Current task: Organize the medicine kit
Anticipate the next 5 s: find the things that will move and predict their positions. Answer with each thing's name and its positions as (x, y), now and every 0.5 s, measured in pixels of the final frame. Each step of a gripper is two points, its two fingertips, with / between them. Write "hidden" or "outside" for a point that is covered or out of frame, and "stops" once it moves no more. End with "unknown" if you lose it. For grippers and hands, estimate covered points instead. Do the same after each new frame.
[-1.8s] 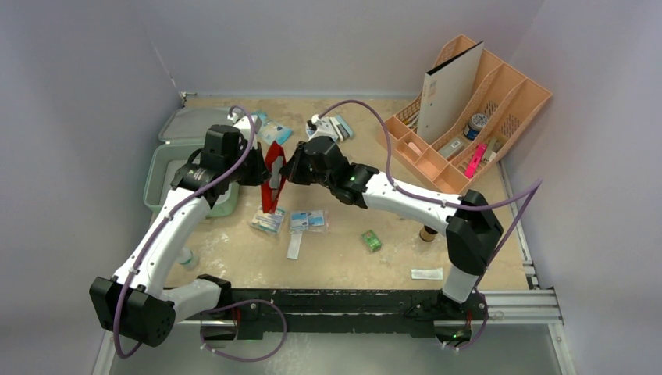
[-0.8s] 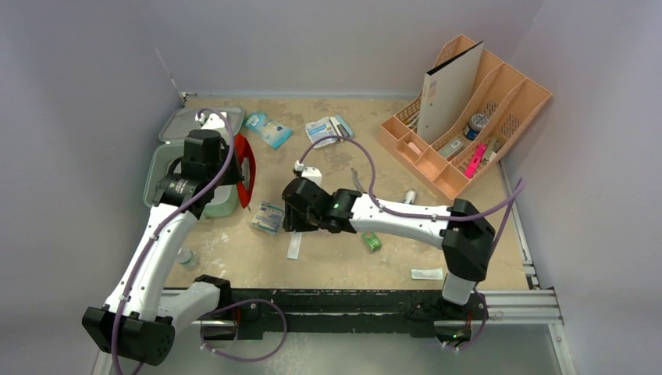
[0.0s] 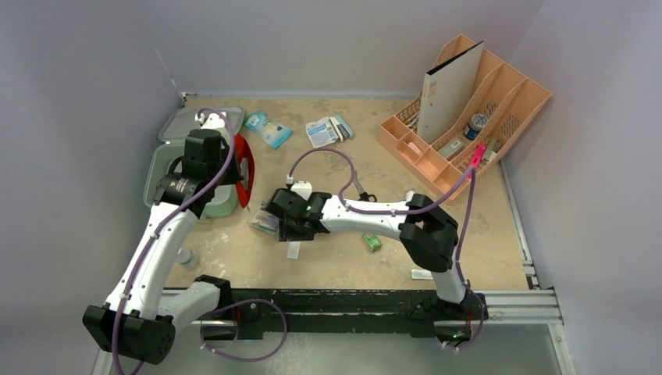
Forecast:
red first aid pouch: (244, 171) (244, 171) (244, 171) (245, 170) (250, 170) (257, 171) (264, 172) (270, 173) stops
white bandage strip: (295, 244) (295, 244) (298, 245) (311, 254) (313, 247) (301, 224) (286, 195) (274, 173) stops
robot's left gripper: (238, 168)/(240, 168) (237, 168)/(239, 168) (237, 168)/(239, 168) (238, 168)/(240, 168) (245, 168)/(246, 168) (256, 169)/(258, 169) (265, 169)/(266, 169) stops
robot's right gripper: (285, 237)/(299, 237) (288, 241)/(301, 240) (291, 242)/(302, 241) (315, 250)/(318, 249) (314, 248)/(316, 248) (302, 208)/(304, 208) (276, 165)/(278, 166) (274, 163)/(280, 164) (280, 167)/(286, 168) (279, 164)/(285, 165) (335, 193)/(348, 195)

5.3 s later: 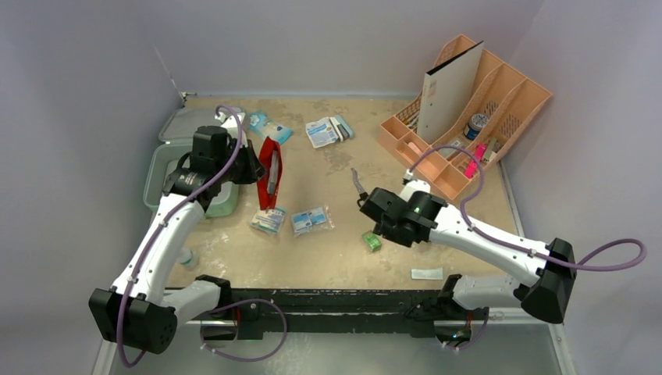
white bandage strip: (426, 273) (426, 273) (426, 273) (425, 272) (420, 267) (403, 248) (368, 217) (329, 181) (296, 162) (288, 169) (282, 176)
robot's right gripper: (383, 228)/(399, 235) (403, 247)/(419, 256) (407, 258)/(419, 267) (409, 262)/(418, 270) (410, 263)/(410, 264) (395, 246)/(395, 246) (373, 211)/(373, 211) (336, 178)/(336, 178) (302, 158)/(302, 158) (288, 156)/(289, 156) (280, 173)/(280, 173)

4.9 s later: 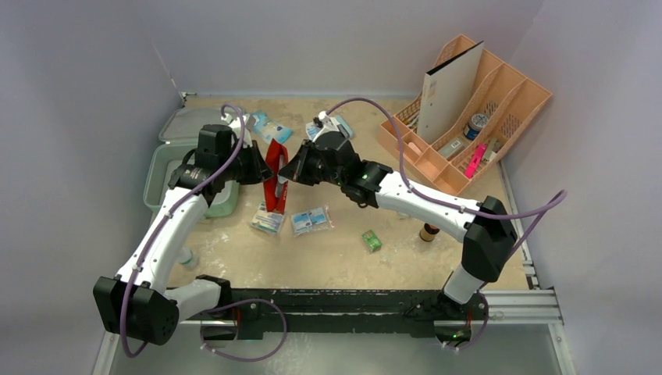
red first aid pouch: (276, 177) (277, 177) (278, 178) (280, 178) (283, 181) (284, 182) (284, 180) (289, 183) (300, 189) (306, 187) (327, 166)
white bandage strip: (282, 176) (282, 176) (281, 174) (285, 179) (281, 174) (284, 179) (288, 181) (292, 182) (303, 187) (309, 185) (329, 162)
robot's left gripper: (272, 173)/(274, 173) (273, 173)/(274, 173) (274, 174)/(275, 174) (277, 174)/(278, 174) (279, 177)/(280, 176) (281, 178)/(282, 178) (281, 176)/(283, 175) (285, 177)/(286, 177) (297, 183)/(297, 184) (300, 183)/(300, 183) (290, 169)/(298, 171)
robot's right gripper: (280, 172)/(280, 172) (281, 170)/(281, 170) (273, 170)/(273, 170) (281, 191)/(281, 191) (279, 175)/(279, 175) (285, 186)/(285, 186) (291, 183)/(292, 183) (292, 178)/(303, 169) (298, 152)/(312, 142) (298, 154)/(298, 154) (336, 129)/(336, 129)

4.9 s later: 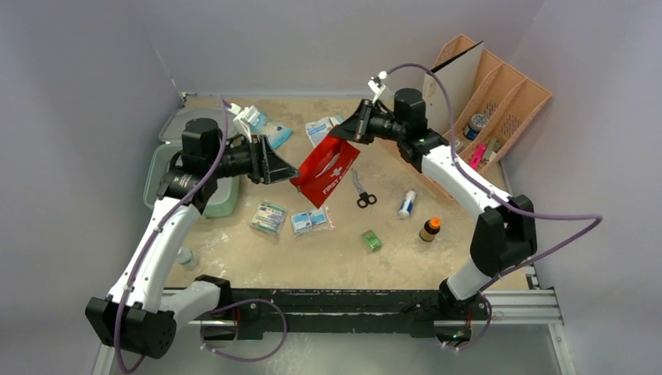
red first aid pouch: (326, 170) (336, 146) (333, 143) (331, 145) (331, 148) (332, 149) (330, 156) (323, 164) (308, 163) (297, 159) (295, 160)
white bandage strip: (328, 165) (338, 147) hidden hidden hidden hidden hidden hidden hidden hidden hidden
robot's left gripper: (292, 170)/(299, 172) (294, 175)/(301, 180) (292, 158)/(301, 174) (288, 155)/(298, 172) (292, 144)/(298, 149) (297, 150)/(300, 152) (300, 154)/(300, 154) (293, 156)/(294, 157) (289, 153)/(290, 153) (280, 150)/(281, 149) (282, 150)/(283, 150)
robot's right gripper: (330, 133)/(330, 133) (350, 112)/(350, 112) (354, 108)/(354, 108) (353, 111)/(353, 111) (351, 114)/(351, 114) (350, 114)/(350, 114) (350, 115)/(350, 116) (351, 133)/(361, 142) (341, 151)/(360, 156) (295, 176)/(311, 174) (279, 169)/(289, 165)

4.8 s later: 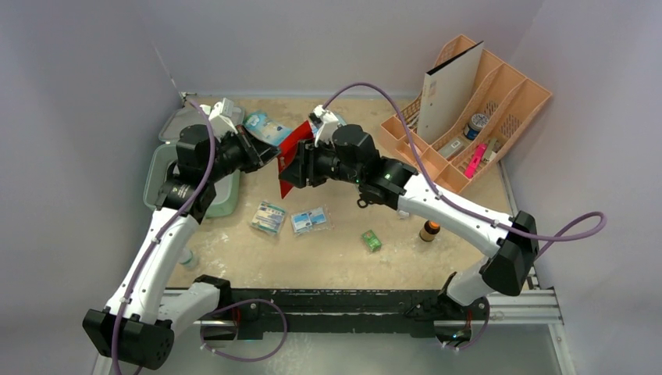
red first aid pouch: (296, 159) (292, 162) (293, 166) (301, 171) (301, 172) (292, 171) (286, 171) (280, 171) (280, 173) (279, 175) (274, 181)
robot's left gripper: (280, 149)/(281, 149) (284, 152)/(285, 152) (286, 160)/(287, 160) (288, 168)/(289, 168) (288, 168)/(289, 168) (280, 162)/(281, 162) (272, 153)/(273, 153) (272, 158)/(273, 157) (272, 159)/(273, 159) (274, 160)/(275, 160) (277, 163)/(279, 164)
robot's right gripper: (281, 174)/(292, 170) (277, 171)/(286, 167) (281, 173)/(281, 173) (282, 183)/(283, 182) (281, 187)/(281, 187) (280, 184)/(286, 180) (267, 183)/(276, 169) (269, 175)/(274, 168) (271, 172)/(275, 166) (271, 173)/(276, 166) (273, 173)/(273, 173)

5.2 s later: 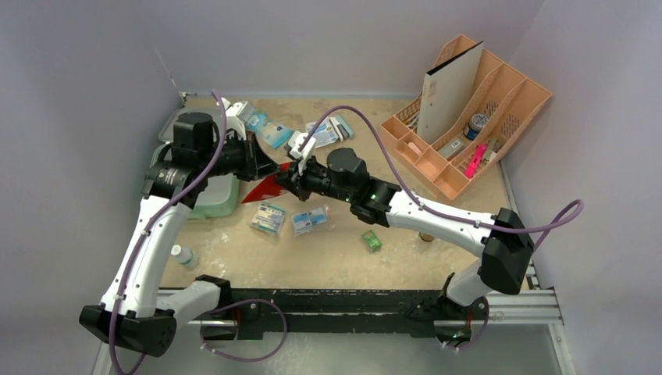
red first aid pouch: (270, 184) (270, 186) (275, 180) (277, 177) (277, 178) (277, 176) (280, 181) (281, 178) (282, 174) (289, 179) (289, 178)
robot's left gripper: (280, 167)/(281, 167) (283, 166)/(289, 167) (259, 157)/(274, 166) (266, 157)/(278, 169) (274, 159)/(282, 169) (279, 166)/(280, 167) stops
robot's right gripper: (276, 177)/(276, 177) (275, 179)/(275, 179) (280, 166)/(280, 166) (283, 162)/(283, 162) (282, 163)/(283, 162) (287, 169)/(287, 169) (297, 172)/(299, 167) (297, 169)/(304, 158) (287, 173)/(293, 162) (285, 164)/(287, 160) (294, 160)/(294, 159)

